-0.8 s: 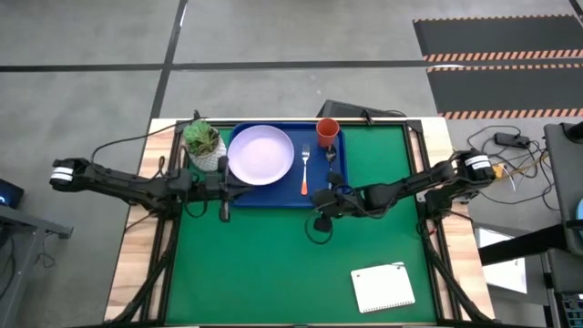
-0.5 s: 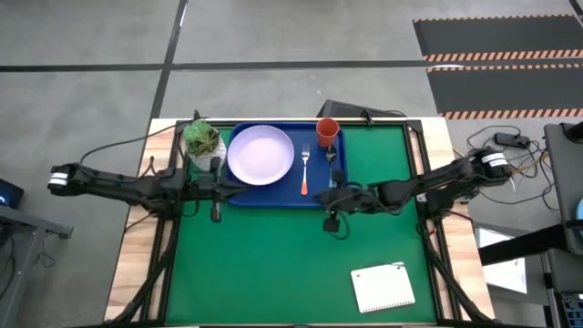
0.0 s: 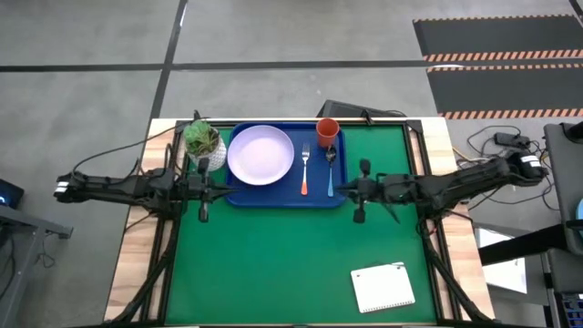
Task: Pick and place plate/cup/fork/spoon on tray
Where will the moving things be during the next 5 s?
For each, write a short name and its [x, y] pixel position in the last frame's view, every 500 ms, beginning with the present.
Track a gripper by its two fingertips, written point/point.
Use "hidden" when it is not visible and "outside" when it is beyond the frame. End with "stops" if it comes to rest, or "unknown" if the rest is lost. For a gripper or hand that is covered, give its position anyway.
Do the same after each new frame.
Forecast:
robot's left gripper: [235, 189]/[235, 189] [233, 191]/[233, 191] [233, 191]/[233, 191] [235, 192]/[235, 192] [237, 195]/[237, 195] [237, 191]/[237, 191] [238, 192]/[238, 192] [240, 195]/[240, 195] [241, 198]/[241, 198] [240, 201]/[240, 201] [239, 203]/[239, 203]
robot's right gripper: [332, 189]/[332, 189] [357, 171]/[357, 171] [364, 175]/[364, 175] [370, 187]/[370, 187] stops

